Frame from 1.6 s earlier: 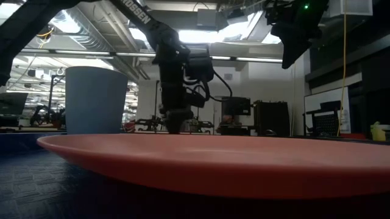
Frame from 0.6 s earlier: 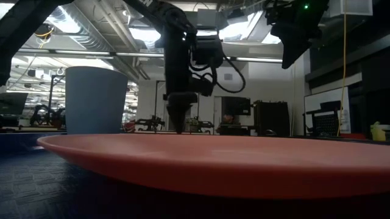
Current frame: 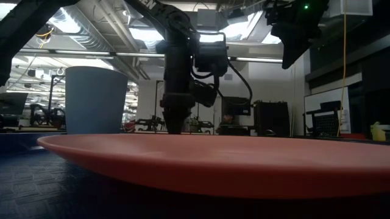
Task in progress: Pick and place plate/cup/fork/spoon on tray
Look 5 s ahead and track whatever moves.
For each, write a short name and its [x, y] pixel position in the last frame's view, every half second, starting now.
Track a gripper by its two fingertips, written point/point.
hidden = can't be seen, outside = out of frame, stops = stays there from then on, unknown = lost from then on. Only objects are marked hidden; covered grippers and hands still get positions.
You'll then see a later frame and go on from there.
robot's left gripper: [175, 145]/[175, 145] [217, 135]/[217, 135] [177, 134]/[177, 134] [197, 138]/[197, 138] [196, 142]/[196, 142] [189, 138]/[189, 138] [154, 118]/[154, 118] [135, 135]/[135, 135] [117, 142]/[117, 142] [129, 142]/[129, 142] [170, 135]/[170, 135]

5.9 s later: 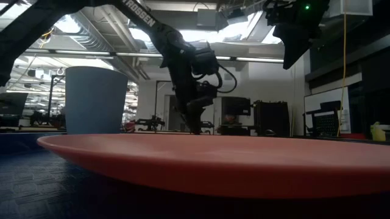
robot's left gripper: [198, 135]/[198, 135] [190, 139]/[190, 139] [192, 137]/[192, 137] [198, 139]/[198, 139] [149, 78]/[149, 78] [109, 58]/[109, 58] [101, 75]/[101, 75] [98, 78]/[98, 78] [91, 94]/[91, 94] [90, 94]/[90, 94] [93, 92]/[93, 92]
robot's right gripper: [285, 73]/[287, 72] [285, 73]/[287, 72] [285, 73]/[287, 72] [287, 74]/[288, 74] [270, 69]/[272, 69] [234, 51]/[236, 52] [194, 50]/[196, 53] [170, 98]/[173, 98] [168, 127]/[172, 128] [174, 130]/[178, 131] [177, 136]/[181, 136]

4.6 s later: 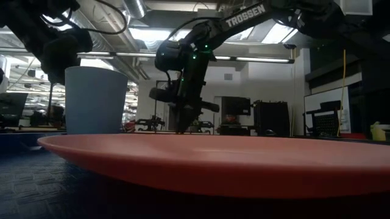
robot's right gripper: [176, 133]/[180, 134] [178, 140]/[182, 141] [176, 145]/[180, 146] [179, 147]/[179, 147] [177, 129]/[178, 129] [171, 91]/[172, 91] [173, 94]/[175, 94] [167, 83]/[173, 85] [143, 74]/[154, 78] [157, 102]/[167, 105] [160, 129]/[170, 130]

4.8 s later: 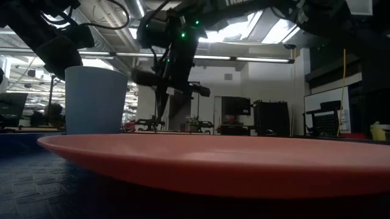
grey spoon: hidden hidden hidden [171, 130] [215, 92] [267, 78] hidden hidden hidden hidden hidden
robot's right gripper: [159, 119]/[169, 120] [163, 140]/[172, 140] [163, 146]/[168, 146] [168, 133]/[168, 133] [208, 96]/[208, 96] [280, 102]/[280, 102] outside outside outside [370, 176]/[381, 175] [365, 152]/outside

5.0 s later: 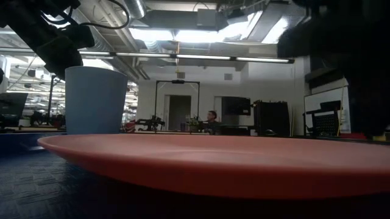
salmon pink plate: [232, 164] [232, 164] [232, 164] [232, 164] [232, 164] [232, 164] [232, 164] [182, 163] [166, 162] stops
robot's right gripper: [365, 152]/outside [342, 124]/[374, 127] [321, 123]/[354, 127] [305, 126]/[329, 126] [378, 135]/outside [388, 162]/outside [376, 164]/outside [335, 175]/[359, 171] [336, 166]/[358, 162] [265, 124]/[279, 122] [158, 109]/[171, 114]

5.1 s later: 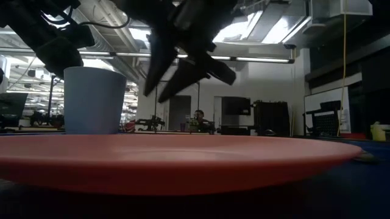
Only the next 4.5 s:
robot's right gripper: [146, 103]/[159, 109] [117, 97]/[131, 106] [108, 97]/[122, 107] [110, 98]/[123, 107] [172, 112]/[182, 116] [220, 122]/[222, 120] [225, 123]/[227, 122] [223, 123]/[226, 122] [228, 138]/[230, 136] [233, 142]/[235, 140]

